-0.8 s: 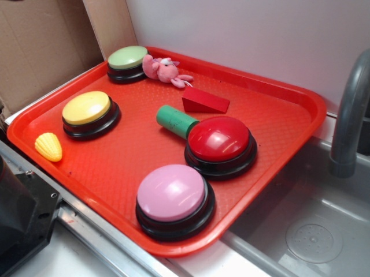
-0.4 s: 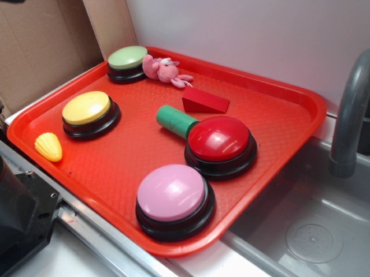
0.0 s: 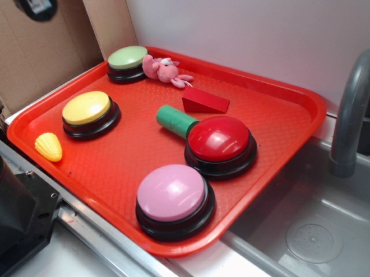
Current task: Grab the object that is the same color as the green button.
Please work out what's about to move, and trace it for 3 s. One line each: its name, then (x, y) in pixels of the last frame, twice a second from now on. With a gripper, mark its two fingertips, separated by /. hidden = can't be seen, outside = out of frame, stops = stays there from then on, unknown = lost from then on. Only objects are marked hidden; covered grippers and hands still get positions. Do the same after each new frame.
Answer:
green cylinder block: (178, 122) (178, 122) (178, 122) (176, 125) (175, 126) (159, 93) (143, 59)
robot gripper: outside outside (131, 99)/(151, 66) (150, 141)/(178, 108) (156, 148)/(179, 119) (152, 113)/(165, 91) (147, 77)/(152, 60)

